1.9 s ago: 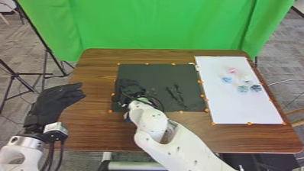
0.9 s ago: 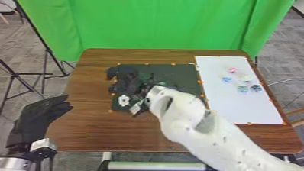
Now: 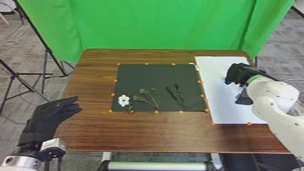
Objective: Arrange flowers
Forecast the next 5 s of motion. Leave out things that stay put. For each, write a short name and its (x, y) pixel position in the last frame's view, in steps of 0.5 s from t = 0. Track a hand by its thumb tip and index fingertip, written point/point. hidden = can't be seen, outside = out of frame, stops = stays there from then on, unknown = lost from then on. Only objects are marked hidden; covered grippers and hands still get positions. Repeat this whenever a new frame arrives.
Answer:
round teal flower: hidden (243, 89) hidden hidden hidden hidden (159, 80) (141, 90) (131, 86) (129, 86) (130, 89)
left hand: (74, 113)/(81, 109) (77, 112)/(85, 109) (77, 111)/(84, 108) (76, 111)/(84, 108) (76, 110)/(84, 107) (74, 111)/(82, 108) (75, 108)/(83, 105) (78, 103)/(85, 100) (80, 99)/(88, 96) stops
right hand: (229, 82)/(227, 81) (239, 86)/(237, 83) (240, 89)/(238, 86) (241, 92)/(239, 88) (237, 92)/(235, 89) (201, 82)/(200, 78) (160, 82)/(157, 77) (138, 90)/(136, 85) (133, 87)/(131, 83) (130, 87)/(128, 83) (128, 87)/(127, 82)

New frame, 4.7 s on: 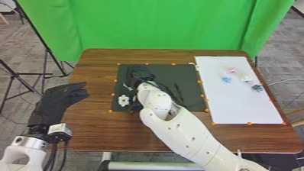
round teal flower: (128, 86) (130, 90) (133, 94) (134, 95) (134, 95) hidden hidden (132, 91) hidden hidden (131, 90)
left hand: (81, 98)/(89, 95) (81, 98)/(89, 95) (81, 98)/(89, 95) (78, 102)/(85, 99) (74, 105)/(82, 102) (74, 104)/(81, 102) (73, 104)/(81, 101) (75, 103)/(82, 100) (76, 104)/(84, 101) (76, 106)/(84, 103) (73, 110)/(81, 107)
right hand: (129, 87)/(127, 83) (128, 87)/(127, 82) (127, 87)/(128, 81) (119, 85)/(123, 77) (116, 91)/(123, 80) (128, 105)/(131, 93) (131, 107)/(128, 95) (129, 105)/(127, 93) (123, 104)/(123, 91) (122, 102)/(122, 89) (147, 92)/(145, 79)

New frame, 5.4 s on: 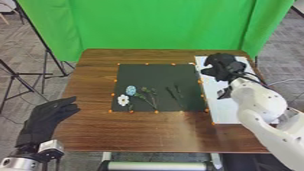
dark blue flower: hidden hidden (257, 88) (257, 88) hidden hidden hidden (147, 85) hidden hidden hidden
left hand: (72, 113)/(80, 110) (76, 112)/(83, 109) (78, 112)/(86, 108) (79, 111)/(86, 108) (79, 111)/(86, 108) (77, 111)/(84, 108) (75, 110)/(83, 107) (74, 109)/(82, 106) (75, 107)/(83, 104) stops
right hand: (201, 72)/(205, 64) (232, 81)/(237, 75) (252, 88)/(257, 84) (251, 89)/(256, 85) (256, 95)/(254, 91) (234, 87)/(232, 83) (203, 84)/(200, 80) (157, 87)/(154, 82) (146, 95)/(143, 90) (144, 98)/(142, 94) (143, 98)/(141, 92)

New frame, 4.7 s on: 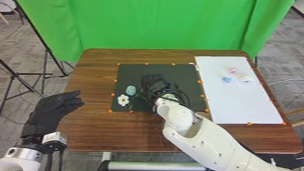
branched green sprig: (147, 97) (147, 97) hidden hidden hidden hidden hidden hidden (153, 99) stops
right hand: (144, 99)/(142, 94) (142, 98)/(140, 91) (139, 98)/(137, 89) (135, 100)/(133, 87) (134, 104)/(133, 91) (134, 108)/(132, 96) (135, 105)/(134, 96) (136, 98)/(134, 91) (140, 92)/(137, 85) (144, 90)/(141, 84) (144, 93)/(141, 86)

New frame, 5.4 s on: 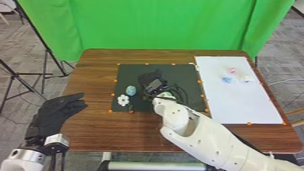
left hand: (80, 108)/(87, 105) (76, 114)/(83, 111) (75, 114)/(83, 111) (77, 113)/(85, 110) (79, 111)/(86, 108) stops
right hand: (143, 93)/(140, 83) (144, 89)/(144, 77) (199, 74)/(202, 65) (239, 73)/(244, 67) (233, 77)/(238, 71) (224, 82)/(227, 77) (221, 82)/(222, 78) (218, 83)/(216, 79) (201, 84)/(198, 80) (180, 86)/(178, 81) (169, 93)/(167, 88)

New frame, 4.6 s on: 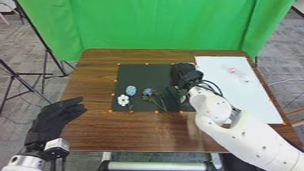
right hand: (176, 86)/(173, 81) (167, 95)/(165, 90) (162, 98)/(159, 93) (158, 97)/(156, 92) (157, 94)/(156, 87) (156, 91)/(157, 82) (156, 88)/(159, 76) (194, 72)/(200, 63) (233, 69)/(238, 62) (241, 77)/(245, 71) (238, 84)/(239, 79)

